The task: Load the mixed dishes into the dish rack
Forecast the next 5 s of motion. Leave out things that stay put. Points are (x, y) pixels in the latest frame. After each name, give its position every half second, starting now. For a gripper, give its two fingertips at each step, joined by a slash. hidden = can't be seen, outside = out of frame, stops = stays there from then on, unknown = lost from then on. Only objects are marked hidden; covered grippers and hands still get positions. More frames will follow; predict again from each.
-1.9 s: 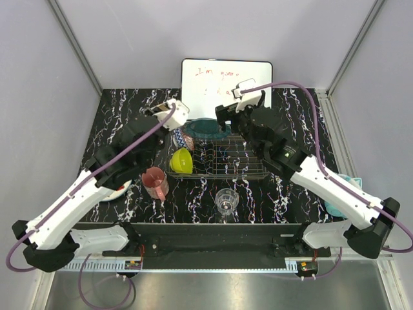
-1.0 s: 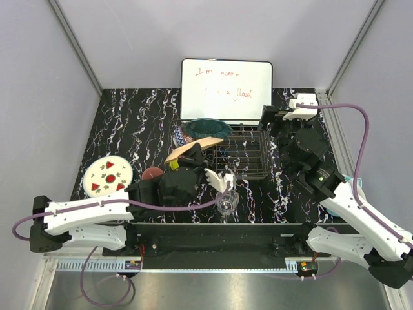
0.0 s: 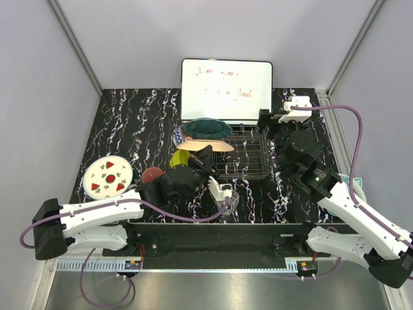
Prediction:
robot's left gripper: (211, 148)/(211, 148) (213, 144)/(213, 145) (216, 145)/(216, 145) (217, 147)/(217, 147) (216, 128)/(214, 143) (192, 114)/(199, 135) (117, 137)/(138, 153) (86, 176)/(109, 181) (86, 198)/(109, 194) (87, 205)/(106, 197) (96, 200)/(103, 197)
robot's right gripper: (261, 109)/(289, 110) (260, 112)/(288, 113) (263, 113)/(290, 114) (265, 114)/(292, 115) (265, 114)/(292, 115) (264, 116)/(292, 116) (263, 119)/(290, 119) (257, 124)/(282, 122) (255, 125)/(281, 123) (254, 128)/(279, 125) (251, 129)/(276, 127)

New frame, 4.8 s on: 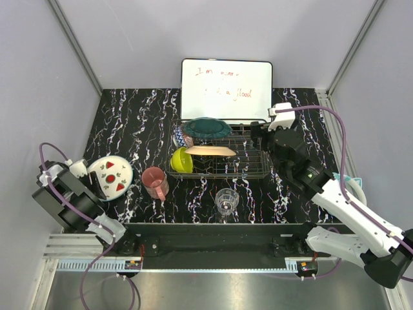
white watermelon-pattern plate: (108, 178) (115, 179) (115, 182) (109, 184) (108, 187) (108, 166) (132, 152) (167, 152) (187, 156) (195, 158) (199, 153)
robot's left gripper: (94, 204)/(107, 199) (96, 197)/(102, 194) (98, 190)/(98, 190) (84, 184)/(84, 184) (86, 181)/(86, 181) (84, 159)/(84, 159) (98, 130)/(98, 130) (153, 130)/(153, 130) (179, 133)/(179, 133) (190, 137)/(190, 137) (193, 135)/(193, 135)
robot's right gripper: (253, 128)/(277, 126) (251, 130)/(275, 127) (247, 129)/(271, 125) (244, 128)/(268, 125) (247, 128)/(271, 125) (248, 129)/(271, 126) (250, 129)/(274, 126) (254, 128)/(279, 126) (255, 130)/(280, 128) (256, 130)/(281, 128) (244, 152)/(266, 141)

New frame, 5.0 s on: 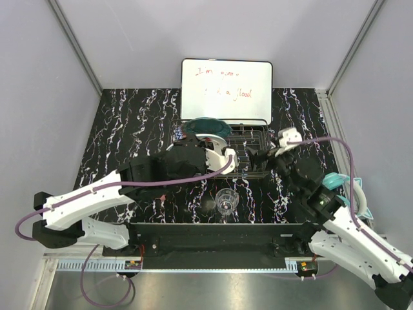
white watermelon-pattern plate: (199, 152) (201, 154) (203, 156) (205, 158) (204, 163) (204, 160) (205, 161) (205, 164) (207, 165) stops
robot's left gripper: (193, 136)/(193, 136) (193, 134)/(193, 134) (197, 143)/(197, 143) (205, 146)/(205, 146) (204, 158)/(204, 158) (203, 157)/(203, 157) (203, 159)/(203, 159) (205, 164)/(205, 164) (203, 161)/(203, 161) (199, 158)/(200, 163) (196, 147)/(200, 162)
robot's right gripper: (247, 147)/(270, 138) (225, 154)/(243, 137) (262, 154)/(286, 136) (268, 148)/(293, 132) (266, 149)/(291, 134) (264, 152)/(289, 137) (264, 153)/(287, 138) (265, 156)/(288, 141) stops

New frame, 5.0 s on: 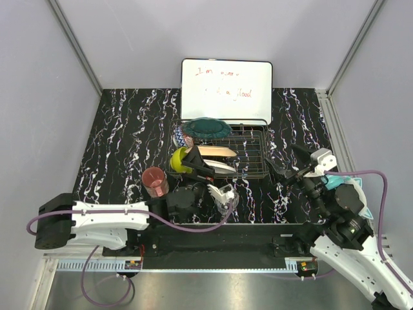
pink mug: (156, 183) (156, 183) (156, 183) (156, 183) (156, 183) (156, 183) (156, 183) (154, 183) (151, 185) (134, 160) (162, 107)
robot's left gripper: (196, 147)/(200, 162) (181, 142)/(189, 159) (190, 152)/(194, 170) (185, 145)/(191, 164) (123, 121)/(144, 140) (124, 167)/(142, 181) (137, 168)/(152, 176) (147, 179)/(152, 181) (146, 180)/(149, 182) (120, 147)/(123, 149) (149, 91)/(152, 93)
robot's right gripper: (264, 157)/(288, 144) (257, 155)/(280, 142) (264, 156)/(289, 144) (264, 159)/(288, 147) (260, 159)/(283, 147) (254, 156)/(277, 145) (256, 157)/(280, 147) (254, 158)/(277, 148) (254, 158)/(277, 148) (230, 151)/(250, 142) (205, 156)/(211, 145)

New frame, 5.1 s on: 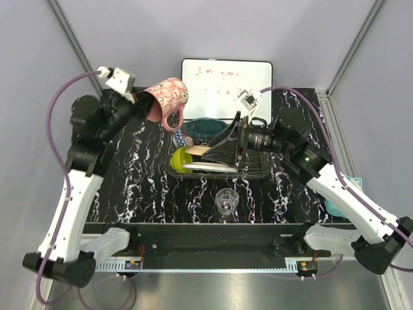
pink mug: (166, 101) (181, 93) (188, 90) (194, 89) (192, 99) (229, 76) (265, 91) (264, 106) (256, 119) (249, 133) (246, 135)
robot's left gripper: (154, 89)/(157, 91) (171, 79)/(174, 81) (181, 82)/(183, 84) (186, 81)/(189, 82) (181, 89)/(184, 91) (165, 103)/(188, 119) (148, 117)/(171, 129) (138, 124)/(161, 133) (135, 124)/(159, 133) stops
robot's right gripper: (203, 154)/(208, 144) (195, 128)/(191, 129) (198, 116)/(188, 119) (193, 112)/(188, 114) (190, 120)/(188, 121) (220, 103)/(220, 104) (257, 108)/(260, 109) (274, 140)/(278, 140) (258, 144)/(262, 144) (249, 148)/(253, 148) (247, 149)/(250, 148)

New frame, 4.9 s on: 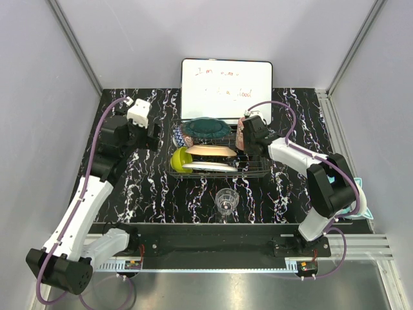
tan plate: (210, 151) (210, 151) (210, 151) (210, 151) (212, 153) (214, 156) (217, 158) (213, 154) stops
white watermelon-pattern plate: (210, 167) (210, 167) (210, 167) (210, 167) (216, 170) (219, 172) (215, 172) (199, 167) stops
pink mug: (247, 134) (245, 136) (244, 139) (244, 140) (244, 140) (244, 141) (244, 143) (239, 140) stops
robot's left gripper: (134, 126)/(158, 134) (134, 124)/(158, 132) (135, 115)/(160, 124) (186, 154)/(195, 179) (200, 166)/(209, 188) (205, 175)/(211, 197) (188, 174)/(197, 194) (166, 166)/(179, 182) (162, 156)/(177, 174) (185, 159)/(195, 181) (210, 189)/(212, 211)
robot's right gripper: (247, 149)/(251, 148) (239, 153)/(258, 152) (241, 151)/(263, 150) (258, 141)/(283, 142) (265, 152)/(289, 156) (265, 156)/(288, 160) (263, 159)/(286, 162) (262, 159)/(285, 162) (260, 158)/(284, 161) (261, 158)/(284, 161) (264, 161)/(288, 165)

